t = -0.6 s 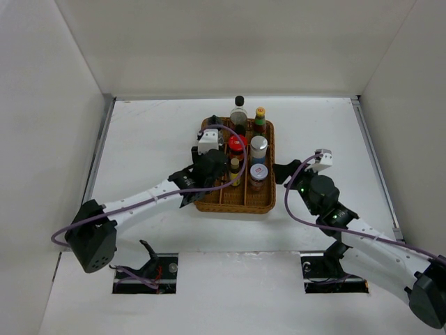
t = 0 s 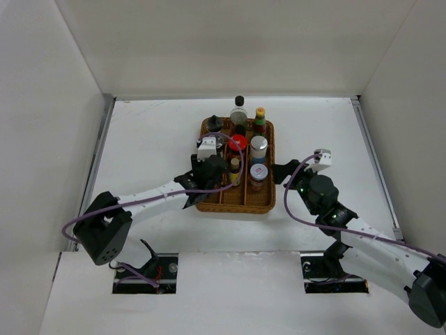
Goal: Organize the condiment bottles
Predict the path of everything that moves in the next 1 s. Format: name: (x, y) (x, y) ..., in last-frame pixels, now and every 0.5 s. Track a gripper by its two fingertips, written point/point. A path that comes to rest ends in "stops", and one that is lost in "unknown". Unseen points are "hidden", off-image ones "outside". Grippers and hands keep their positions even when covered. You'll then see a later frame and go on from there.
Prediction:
robot's left gripper: (204, 169)/(215, 169) (193, 164)/(221, 162) (157, 150)/(182, 137)

